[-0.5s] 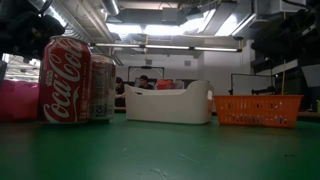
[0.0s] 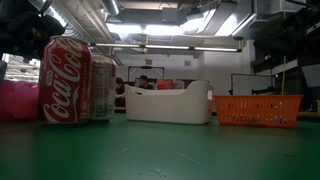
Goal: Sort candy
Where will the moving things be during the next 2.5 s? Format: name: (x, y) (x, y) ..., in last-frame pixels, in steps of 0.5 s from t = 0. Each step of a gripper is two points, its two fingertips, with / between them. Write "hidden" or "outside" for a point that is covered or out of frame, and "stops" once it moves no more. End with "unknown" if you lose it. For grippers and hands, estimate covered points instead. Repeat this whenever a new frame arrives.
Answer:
robot's left gripper: (86, 56)/(86, 56) (86, 56)/(86, 56) (86, 56)/(86, 56) (85, 46)/(85, 46) (83, 36)/(83, 36) (83, 36)/(83, 36)

